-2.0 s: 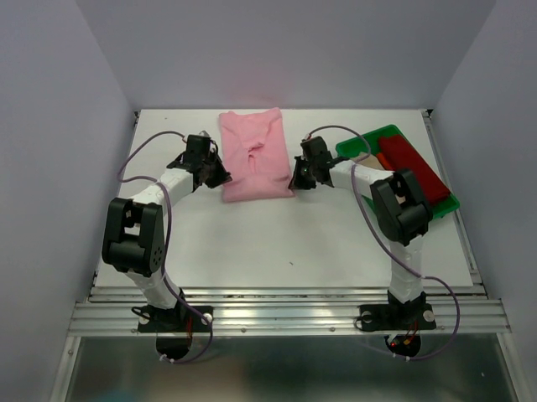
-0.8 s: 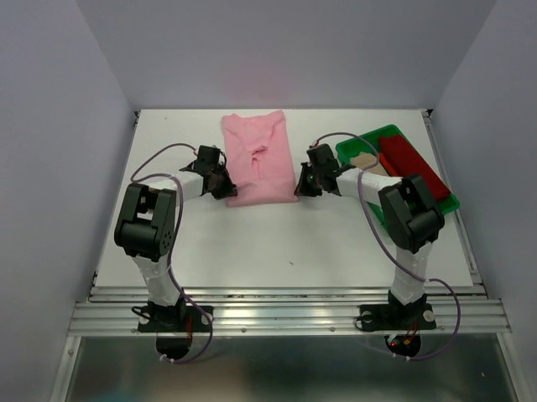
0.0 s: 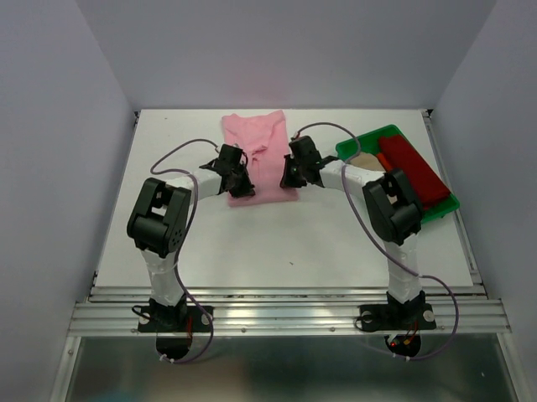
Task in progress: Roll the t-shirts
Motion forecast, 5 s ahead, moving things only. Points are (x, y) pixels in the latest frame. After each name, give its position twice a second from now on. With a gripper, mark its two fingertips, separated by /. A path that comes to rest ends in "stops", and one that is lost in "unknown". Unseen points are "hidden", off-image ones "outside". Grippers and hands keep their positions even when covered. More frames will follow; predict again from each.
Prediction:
pink t-shirt: (259, 159) (259, 159) (259, 159) (260, 159) (260, 159) (261, 159) (260, 159) (261, 159) (262, 161) (261, 169) (259, 178)
robot's left gripper: (254, 192)/(254, 192) (251, 186)/(251, 186) (243, 178)/(243, 178) (240, 186)/(240, 186) (240, 186)/(240, 186) (230, 174)/(230, 174) (229, 199)/(238, 195) (232, 203)/(238, 200) (237, 200)/(237, 200) (232, 211)/(232, 211) (228, 235)/(228, 235)
robot's right gripper: (282, 183)/(282, 183) (278, 180)/(278, 180) (265, 194)/(265, 194) (276, 177)/(276, 177) (288, 182)/(288, 182) (292, 182)/(298, 183) (297, 190)/(310, 193) (293, 194)/(301, 196) (297, 198)/(297, 198) (296, 209)/(296, 209) (296, 226)/(300, 227)

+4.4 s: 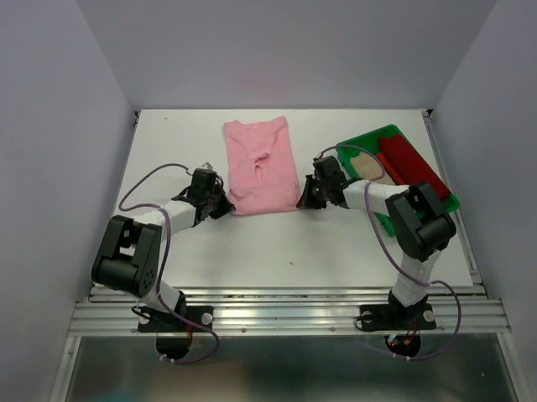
pink t-shirt: (261, 168) (259, 177) (258, 187) stops
robot's left gripper: (233, 208)/(233, 208) (229, 235)/(229, 235) (228, 236)/(228, 236) (228, 236)/(228, 236) (228, 236)/(228, 236) (228, 236)/(228, 236) (228, 236)/(228, 236) (228, 237)/(228, 237) (228, 237)/(228, 237) (229, 236)/(229, 236) (229, 230)/(229, 230)
robot's right gripper: (297, 206)/(297, 206) (297, 227)/(297, 227) (286, 183)/(289, 184) (254, 167)/(254, 167) (257, 185)/(257, 185) (261, 180)/(262, 180) (281, 182)/(283, 182) (298, 227)/(308, 229) (294, 234)/(301, 235) (296, 234)/(296, 234) (296, 227)/(296, 227)

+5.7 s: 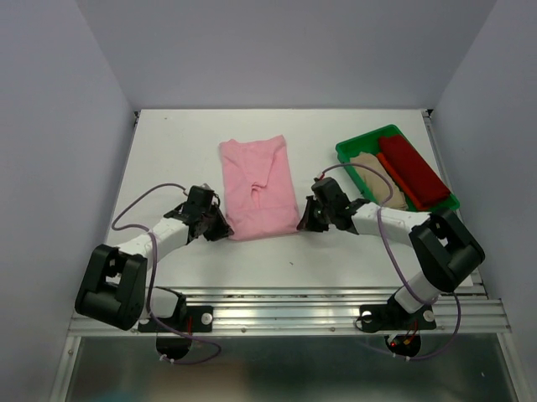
pink t-shirt: (258, 189) (258, 189) (258, 189) (258, 189) (258, 188) (258, 187) (258, 188) (258, 188) (258, 187) (257, 184) (257, 178)
robot's left gripper: (230, 233)/(233, 231) (224, 232)/(232, 228) (226, 238)/(231, 234) (231, 235)/(231, 235) (231, 231)/(231, 231) (230, 227)/(230, 227) (223, 234)/(232, 227) (226, 237)/(232, 232) (231, 232)/(231, 232) (230, 221)/(230, 221) (228, 214)/(228, 214)
robot's right gripper: (297, 228)/(297, 228) (297, 228)/(297, 228) (296, 229)/(296, 229) (296, 229)/(296, 229) (297, 227)/(297, 227) (297, 222)/(297, 222) (297, 222)/(297, 222) (297, 222)/(297, 222) (297, 222)/(297, 222) (298, 218)/(298, 218) (295, 205)/(295, 205)

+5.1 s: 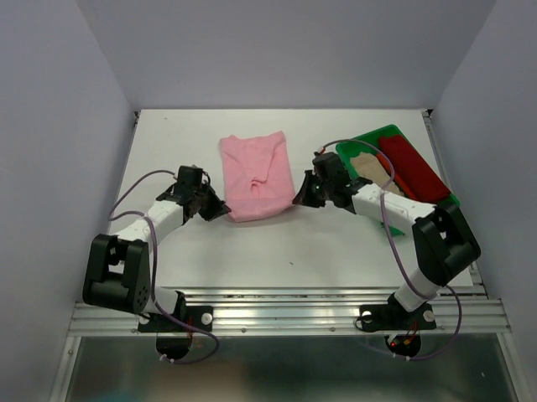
pink t-shirt: (257, 177) (256, 170) (256, 167) (256, 168) (257, 171) (259, 174) (259, 175) (268, 180) (283, 189) (286, 193) (289, 192)
robot's left gripper: (229, 209)/(229, 209) (229, 199)/(229, 199) (229, 195)/(234, 191) (210, 199)/(225, 190) (220, 211)/(233, 201) (237, 198)/(237, 198) (238, 210)/(238, 210) (238, 208)/(238, 208) (232, 198)/(232, 198) (198, 165)/(202, 162) (161, 180)/(164, 176)
robot's right gripper: (294, 201)/(294, 201) (291, 189)/(291, 189) (290, 182)/(290, 182) (289, 183)/(289, 183) (298, 206)/(298, 206) (300, 189)/(302, 189) (291, 188)/(291, 188) (293, 194)/(293, 194) (290, 224)/(290, 224) (257, 195)/(276, 188) (243, 220)/(260, 204)

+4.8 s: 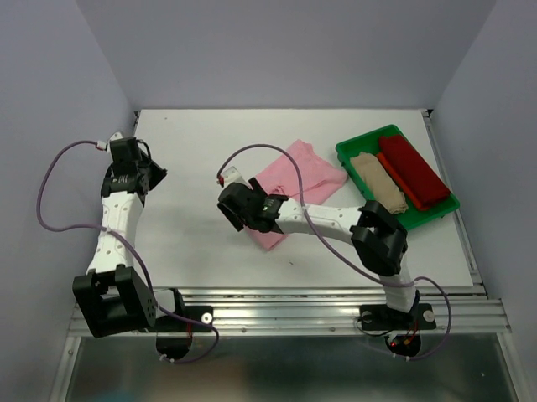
pink t-shirt: (289, 192) (289, 192) (289, 191) (289, 190) (286, 193) (273, 199) (270, 199) (273, 198) stops
robot's left gripper: (160, 175)/(163, 172) (165, 185)/(168, 181) (167, 187)/(171, 183) (168, 187)/(171, 184) stops
robot's right gripper: (241, 213)/(260, 199) (244, 222)/(260, 206) (245, 225)/(260, 209) (250, 219)/(255, 215) (248, 219)/(248, 219) (234, 225)/(234, 225) (233, 223)/(233, 223) (239, 219)/(239, 219) (246, 213)/(246, 213) (250, 208)/(250, 208) (254, 211)/(254, 211)

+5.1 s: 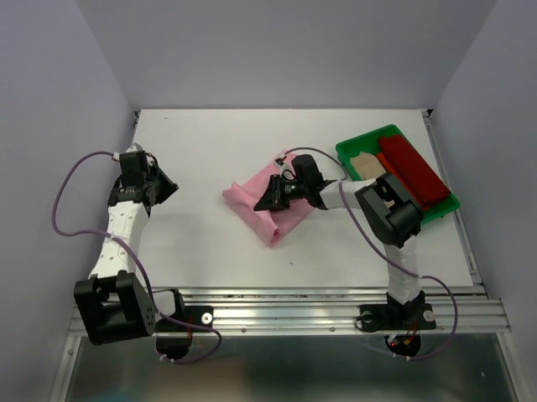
robot's left gripper: (173, 190)/(177, 187) (224, 194)/(224, 194) (246, 190)/(246, 190) (229, 180)/(229, 180) (220, 183)/(223, 182) (232, 185)/(240, 183) (228, 186)/(238, 184) (258, 178)/(258, 178) (255, 189)/(255, 189) (242, 167)/(242, 167) (228, 193)/(239, 191)
robot's right gripper: (254, 209)/(256, 210) (256, 207)/(264, 211) (263, 201)/(280, 201) (267, 219)/(279, 217) (270, 225)/(278, 224) (275, 222)/(284, 221) (288, 222)/(292, 222) (316, 202)/(316, 202) (305, 179)/(305, 179) (297, 165)/(304, 165) (297, 192)/(310, 192)

